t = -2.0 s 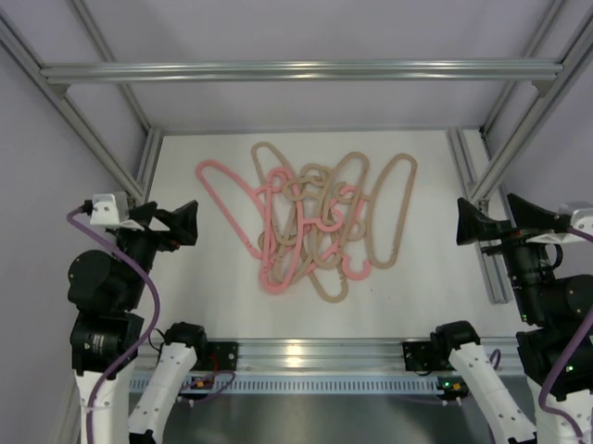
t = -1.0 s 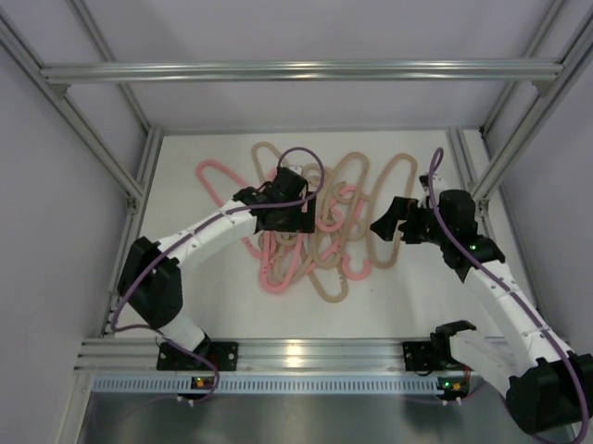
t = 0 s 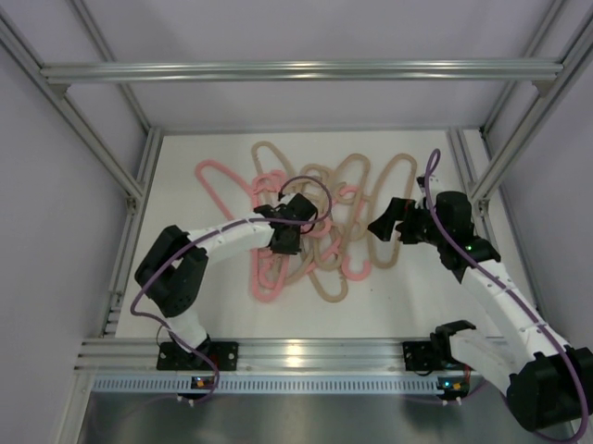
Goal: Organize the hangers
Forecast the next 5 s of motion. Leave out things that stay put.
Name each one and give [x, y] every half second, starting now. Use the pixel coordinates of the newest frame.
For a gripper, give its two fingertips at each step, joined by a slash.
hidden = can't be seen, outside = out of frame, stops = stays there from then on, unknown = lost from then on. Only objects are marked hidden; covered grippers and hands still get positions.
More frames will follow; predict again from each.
pink hanger: [280, 233] [272, 226] [279, 208] [288, 194] [299, 199] [308, 202] [309, 196] [300, 184] [300, 182] [302, 183] [307, 185]
robot's left gripper: [284, 251]/[289, 251] [277, 241]/[282, 241] [280, 223]/[285, 221] [297, 208]/[301, 207] [308, 216]/[312, 214] [312, 220]/[315, 218] [313, 211]/[316, 209] [304, 202]/[308, 200] [305, 201]/[309, 200] [305, 201]/[309, 200] [298, 212]/[324, 211]
robot's right gripper: [369, 226]/[393, 227] [356, 229]/[379, 227] [325, 228]/[346, 218] [321, 222]/[343, 210] [322, 180]/[346, 173] [321, 195]/[346, 181] [338, 199]/[355, 181] [326, 176]/[345, 157] [319, 150]/[338, 146] [319, 160]/[319, 160] [332, 168]/[332, 168]

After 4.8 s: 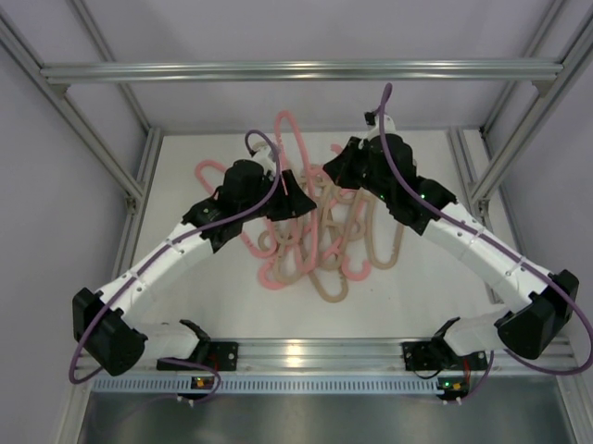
pink hanger: [304, 186] [313, 184] [317, 189] [318, 190] [317, 191] [302, 191] [275, 178] [243, 138] [216, 127] [208, 127] [200, 128]
robot's left gripper: [301, 207]/[316, 205] [298, 218]/[330, 224] [300, 228]/[326, 234] [302, 234]/[320, 238] [309, 242]/[310, 242] [290, 235]/[291, 235] [263, 217]/[265, 217] [220, 190]/[222, 190] [210, 172]/[212, 172] [201, 176]/[203, 176] [196, 178]/[198, 178]
robot's right gripper: [326, 167]/[326, 167] [333, 163]/[333, 163] [337, 168]/[337, 168] [337, 168]/[337, 168] [336, 168]/[336, 168] [327, 158]/[360, 168] [371, 160]/[406, 167] [371, 192]/[406, 191] [367, 200]/[401, 197] [365, 209]/[398, 205] [361, 213]/[393, 208]

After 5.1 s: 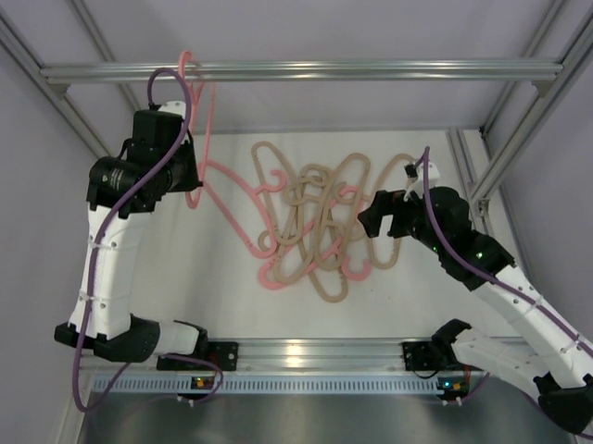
pink hanger: [197, 128] [175, 127] stops
pink hanger: [245, 201] [245, 201] [245, 201] [245, 201] [245, 201] [245, 201] [245, 201] [245, 201] [240, 200] [258, 187] [287, 196]
robot's left gripper: [192, 178]/[194, 177] [178, 173]/[180, 173] [171, 175]/[180, 174] [136, 169]/[178, 157] [213, 173]/[248, 165] [265, 202]/[287, 200] [249, 210]/[263, 206] [257, 209]/[265, 206] [254, 212]/[257, 211] [282, 200]/[285, 199] [320, 222]/[324, 222]
robot's right gripper: [360, 214]/[391, 209] [356, 216]/[386, 210] [354, 220]/[383, 213] [350, 221]/[378, 213] [332, 228]/[358, 218] [336, 241]/[362, 233] [336, 241]/[362, 234] [336, 243]/[362, 235] [336, 242]/[362, 235] [338, 235]/[364, 227] [341, 207]/[365, 197]

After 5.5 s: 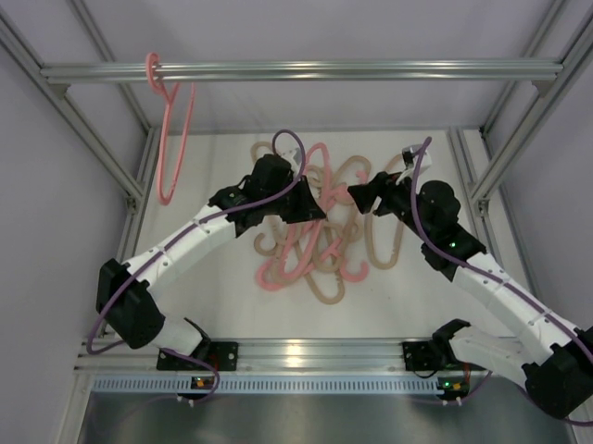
pink hanger: [317, 206] [319, 203] [332, 201] [344, 201] [345, 203] [345, 204] [338, 204] [303, 190] [255, 157] [225, 132] [213, 128]
robot's left gripper: [321, 216]/[324, 216] [326, 214]/[329, 214] [325, 217]/[338, 217] [326, 227]/[359, 234] [336, 237]/[364, 247] [341, 239]/[345, 240] [332, 243]/[332, 243] [290, 219]/[291, 219] [239, 176]/[239, 176] [215, 155]/[216, 155] [204, 153]/[204, 153]
robot's right gripper: [350, 186]/[367, 183] [353, 180]/[353, 180] [362, 177]/[362, 177] [371, 177]/[371, 177] [371, 181]/[371, 181] [371, 181]/[371, 181] [361, 176]/[382, 184] [383, 163]/[414, 171] [374, 193]/[404, 195] [369, 202]/[398, 201] [365, 205]/[393, 202]

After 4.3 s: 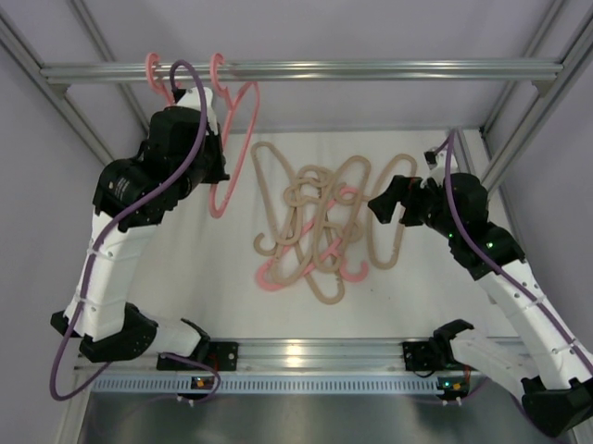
pink hanger: [171, 127] [171, 127] [171, 125] [171, 125] [156, 125] [158, 125] [152, 122] [158, 124] [154, 124] stops
pink hanger: [230, 133] [214, 129] [211, 126] [199, 122] [170, 122] [177, 123] [236, 119] [285, 120] [285, 121] [283, 122] [220, 123]
robot's left gripper: [221, 160]/[222, 160] [205, 154]/[206, 154] [201, 152]/[201, 152] [197, 149]/[197, 148] [171, 151]/[172, 150] [159, 157]/[195, 145] [261, 187]/[295, 189] [261, 218]/[295, 221] [249, 193]/[284, 193] [270, 169]/[290, 170] [228, 166]/[229, 166]
robot's right gripper: [370, 202]/[399, 201] [366, 204]/[395, 202] [363, 205]/[391, 202] [360, 204]/[386, 201] [359, 207]/[385, 205] [343, 220]/[369, 215] [335, 241]/[359, 240] [332, 238]/[351, 240] [331, 237]/[351, 239] [331, 229]/[354, 231] [332, 225]/[356, 226]

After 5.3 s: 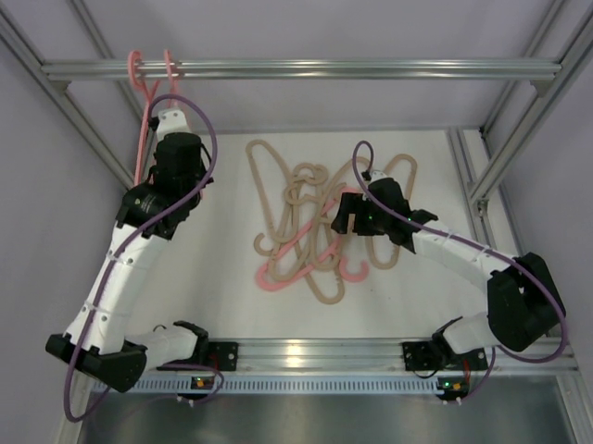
pink hanger: [183, 123] [153, 123] [167, 123] [163, 123] [155, 123] [158, 123] [161, 123] [162, 123] [166, 123] [163, 123] [157, 123]
pink hanger: [317, 247] [317, 247] [317, 247] [317, 247] [317, 247] [317, 246] [317, 244] [320, 243] [333, 243] [343, 237] [350, 210]
beige hanger: [281, 187] [281, 187] [281, 187] [281, 187] [279, 186] [276, 184] [273, 182] [270, 181] stops
beige hanger: [332, 209] [332, 209] [332, 209] [332, 209] [332, 209] [329, 205] [326, 201] [324, 198] [322, 196] [320, 192] [316, 186]
robot's left gripper: [192, 168]/[194, 167] [161, 172]/[175, 168] [130, 162]/[169, 148] [216, 179]/[247, 178] [274, 229]/[300, 234] [284, 255]/[306, 262] [288, 269]/[307, 278] [302, 277]/[305, 278] [318, 276]/[321, 278] [331, 268]/[334, 270] [347, 244]/[351, 245]
robot's right gripper: [332, 225]/[356, 226] [334, 226]/[357, 227] [334, 227]/[358, 227] [334, 234]/[358, 234] [328, 231]/[348, 233] [320, 200]/[338, 202] [339, 210]/[362, 213] [349, 219]/[372, 222] [364, 205]/[387, 207] [385, 186]/[411, 186] [398, 179]/[427, 177]

